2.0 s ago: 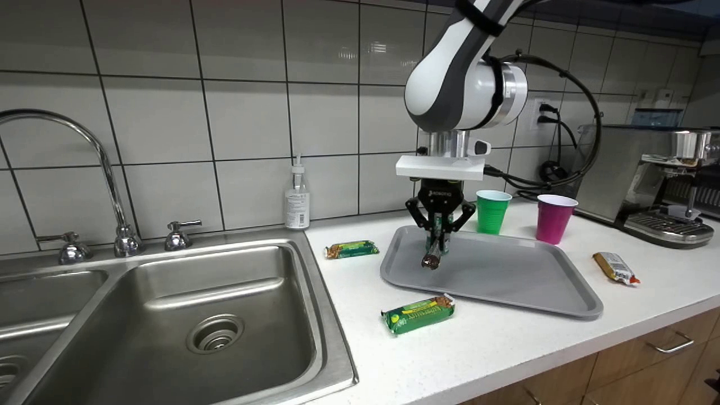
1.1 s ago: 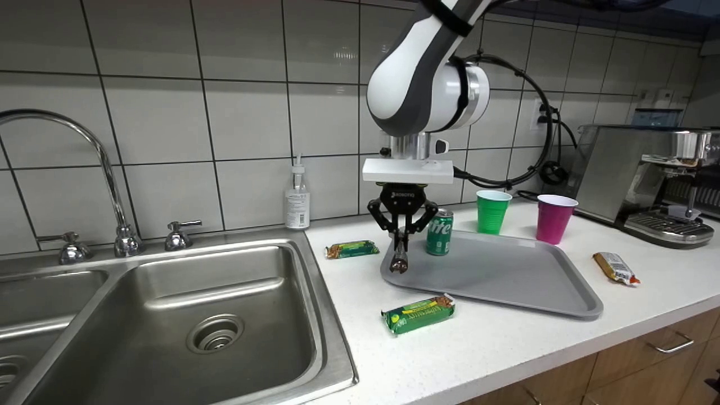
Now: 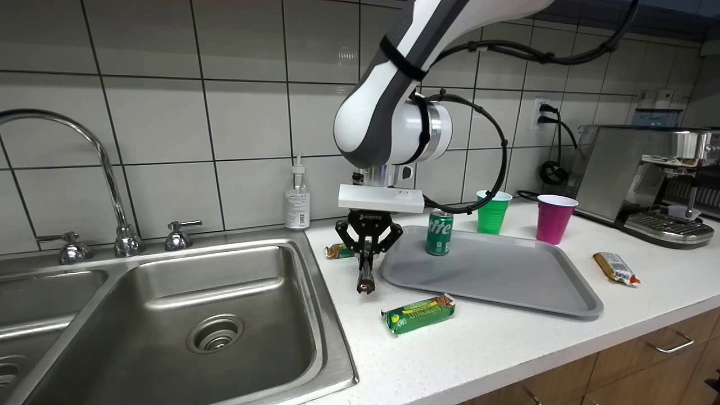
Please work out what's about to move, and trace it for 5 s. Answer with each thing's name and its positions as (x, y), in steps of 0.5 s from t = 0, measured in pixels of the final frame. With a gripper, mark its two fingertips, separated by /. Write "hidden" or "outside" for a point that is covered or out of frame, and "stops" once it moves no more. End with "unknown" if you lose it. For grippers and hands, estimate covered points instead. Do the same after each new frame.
gripper: (369, 268)/(362, 268) (370, 273)/(355, 272) (382, 259)/(345, 257) (394, 246)/(354, 243) (394, 246)/(354, 243) (395, 250)/(355, 245) (390, 247)/(352, 237) (377, 247)/(344, 235) (374, 243)/(345, 232) (365, 253)/(340, 241) (363, 255)/(339, 244)

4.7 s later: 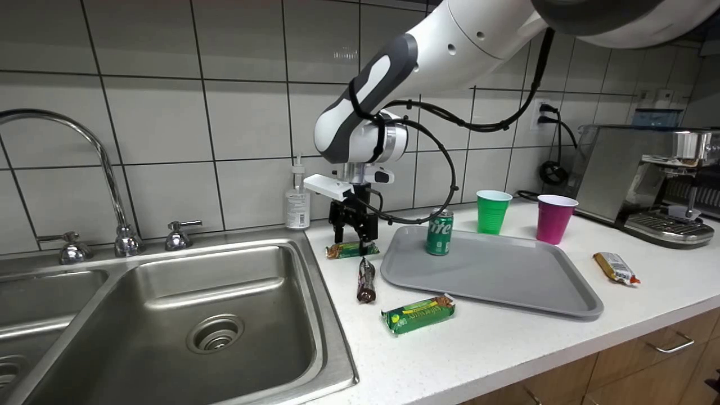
green granola bar: (352, 250) (352, 250) (352, 250) (352, 247) (355, 238) (363, 237) (379, 243) (401, 249) (413, 256) (416, 261) (419, 265)
gripper: (363, 255)/(339, 243) (362, 255)/(340, 244) (355, 254)/(345, 249) (354, 252)/(345, 247) (356, 241)/(346, 236) (366, 240)/(354, 236) (384, 247)/(370, 243) (408, 253)/(393, 249) (420, 261)/(405, 257) (429, 263)/(404, 257) (442, 265)/(404, 257)

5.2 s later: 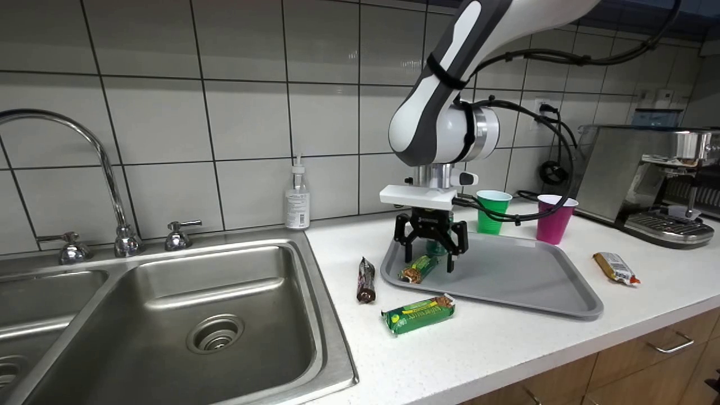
green granola bar: (419, 314) (419, 314) (419, 314) (419, 314) (419, 314) (419, 314) (419, 314) (419, 316) (424, 315) (431, 302) (441, 282)
gripper: (449, 270)/(409, 262) (467, 272)/(423, 263) (466, 286)/(418, 273) (444, 295)/(400, 278) (445, 299)/(400, 282) (438, 312)/(395, 294) (436, 320)/(394, 301) (438, 324)/(403, 309) (432, 325)/(414, 317) (438, 309)/(421, 300) (447, 289)/(431, 281)

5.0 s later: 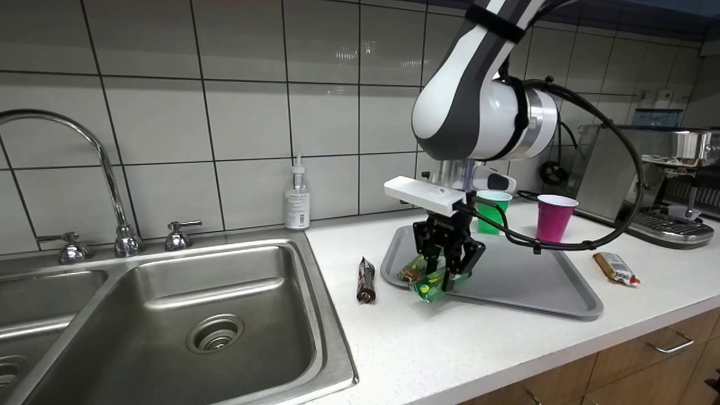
green granola bar: (441, 282) (459, 275) (467, 272) (475, 269) stops
gripper: (447, 289)/(431, 281) (462, 282)/(447, 274) (467, 276)/(454, 267) (478, 274)/(467, 266) (480, 276)/(470, 268) (491, 276)/(470, 262) (504, 268)/(477, 250) (514, 254)/(487, 236) (511, 246)/(486, 229) stops

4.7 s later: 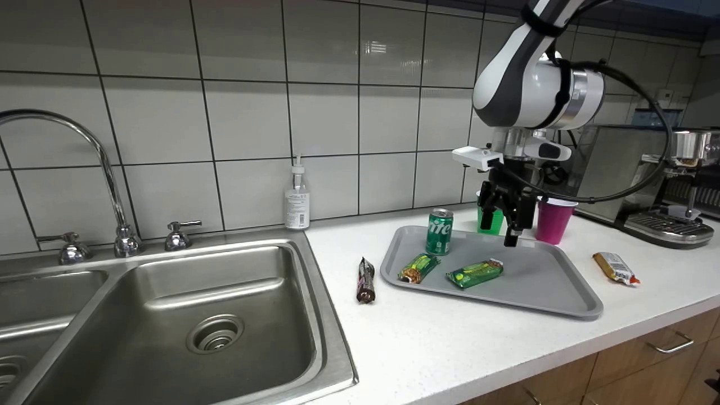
gripper: (510, 246)/(485, 230) (508, 243)/(485, 227) (506, 229)/(485, 213) (504, 216)/(487, 199) (504, 207)/(489, 191) (507, 205)/(495, 189) (506, 212)/(494, 196) (503, 217)/(494, 203) (499, 215)/(495, 210) (499, 209)/(499, 209) (501, 199)/(501, 199)

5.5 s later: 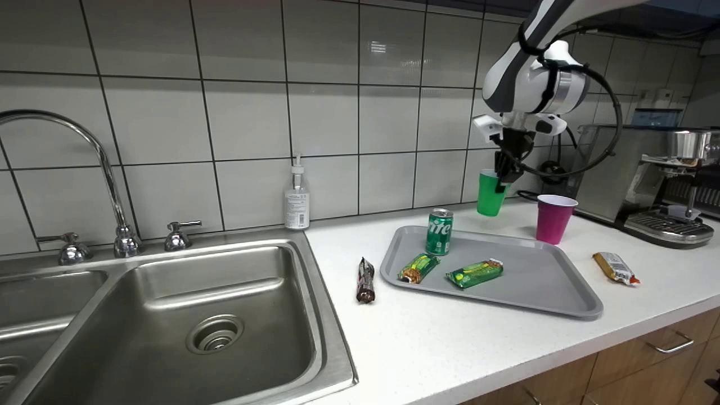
green plastic cup: (492, 191) (493, 197) (502, 205) (505, 216) (505, 225) (507, 230) stops
gripper: (499, 192)/(499, 192) (502, 196)/(502, 196) (513, 204)/(512, 203) (517, 215)/(516, 215) (517, 224)/(516, 223) (519, 226)/(515, 224) (527, 224)/(507, 211) (531, 208)/(503, 191) (537, 202)/(506, 184) (549, 209)/(514, 189) (573, 214)/(526, 194)

